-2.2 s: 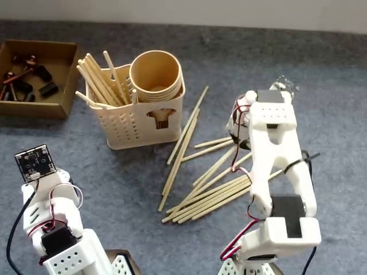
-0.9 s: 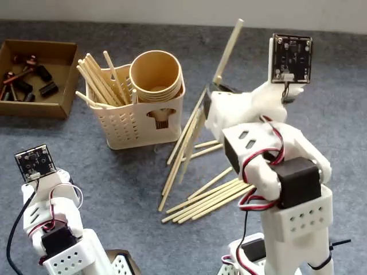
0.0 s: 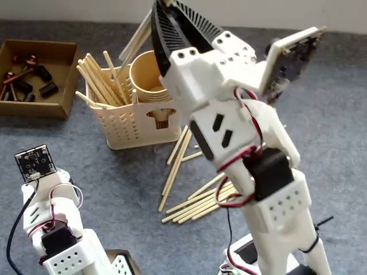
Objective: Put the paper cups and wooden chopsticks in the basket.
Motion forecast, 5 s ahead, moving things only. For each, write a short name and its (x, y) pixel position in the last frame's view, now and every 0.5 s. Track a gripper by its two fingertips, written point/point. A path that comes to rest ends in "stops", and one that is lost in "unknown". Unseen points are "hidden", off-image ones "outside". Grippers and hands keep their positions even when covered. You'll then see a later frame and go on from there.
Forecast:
wooden chopstick: (150, 18) (125, 43) (121, 68) (118, 88) stops
wooden chopstick: (139, 42) (126, 63) (129, 87) (132, 106) stops
right gripper: (159, 0)/(171, 0) (122, 16)/(132, 13) (115, 43)/(132, 31) (115, 69)/(138, 49) (150, 86)/(176, 72) (218, 100)/(243, 99) (241, 128)/(261, 136) (246, 132)/(264, 143) (247, 129)/(263, 142) (250, 128)/(263, 138) (253, 126)/(262, 133)

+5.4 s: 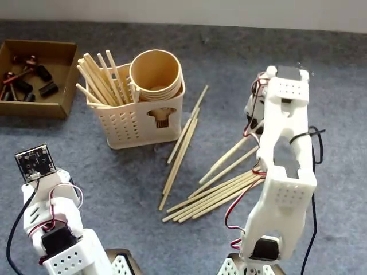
wooden chopstick: (248, 135) (246, 128) (233, 121) (208, 101) (181, 74) (154, 46) (122, 26) (114, 46) (116, 89) stops
wooden chopstick: (235, 149) (233, 145) (222, 145) (200, 128) (174, 101) (149, 73) (121, 46) (119, 64) hidden (131, 112) (131, 112)
right gripper: (256, 125)/(261, 130) (253, 115)/(259, 120) (242, 98)/(249, 102) (216, 73)/(225, 75) (184, 48)/(196, 48) (153, 22)/(167, 22) (122, 0)/(134, 0) (102, 27)/(111, 25) (106, 44)/(122, 32) (120, 61)/(137, 47) (172, 86)/(180, 82)

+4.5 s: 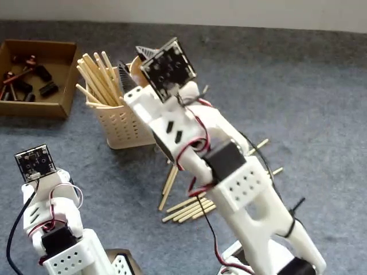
wooden chopstick: (237, 194) (237, 194) (237, 194) (237, 194) (237, 194) (237, 194) (237, 194) (238, 194) (240, 191) (242, 178) (234, 146)
right gripper: (120, 61)/(137, 47) (172, 86)/(180, 82) (220, 114)/(226, 113) (244, 148)/(250, 150) (250, 165)/(257, 169) (252, 177)/(261, 183) (253, 181)/(261, 189) (253, 181)/(261, 187) (255, 176)/(260, 181) (258, 160)/(263, 164) (247, 127)/(252, 131)

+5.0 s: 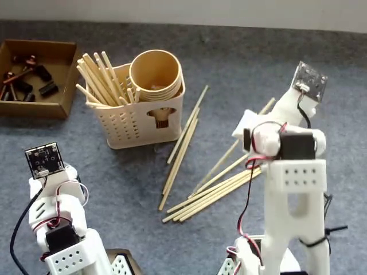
wooden chopstick: (234, 146) (207, 94) (166, 55) (129, 59) (124, 76) (127, 94) (130, 109) stops
right gripper: (247, 127)/(252, 131) (213, 77)/(221, 80) (168, 44)/(180, 43) (122, 44)/(132, 41) (124, 54)/(137, 47) (138, 66)/(154, 54) (156, 81)/(175, 66) (188, 108)/(205, 101) (221, 136)/(235, 136) (241, 152)/(254, 157) (240, 153)/(252, 160)

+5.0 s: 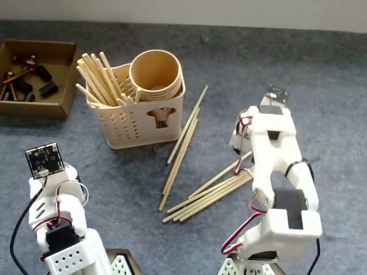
wooden chopstick: (227, 169) (227, 169) (225, 155) (223, 141) (221, 127) (188, 85) (140, 39) (120, 43) (116, 55) (122, 85) (128, 106)
right gripper: (240, 153)/(252, 160) (239, 156)/(251, 164) (239, 134)/(249, 140) (239, 112)/(247, 117) (239, 91)/(245, 93) (191, 60)/(201, 60) (142, 7)/(153, 5) (115, 14)/(126, 12) (104, 30)/(115, 26) (109, 47)/(124, 38) (133, 67)/(153, 57)

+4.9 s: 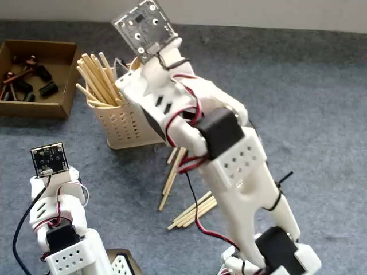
wooden chopstick: (213, 189) (213, 189) (213, 189) (213, 189) (213, 189) (214, 188) (218, 182) (212, 167) (183, 136) (155, 87) (130, 60)
right gripper: (117, 59)/(136, 48) (199, 97)/(220, 93) (235, 129)/(251, 132) (235, 154)/(249, 159) (237, 160)/(249, 166) (239, 160)/(246, 165) (242, 145)/(248, 149) (231, 122)/(238, 125) (196, 82)/(205, 85) (162, 49)/(174, 53) (128, 17)/(139, 19)

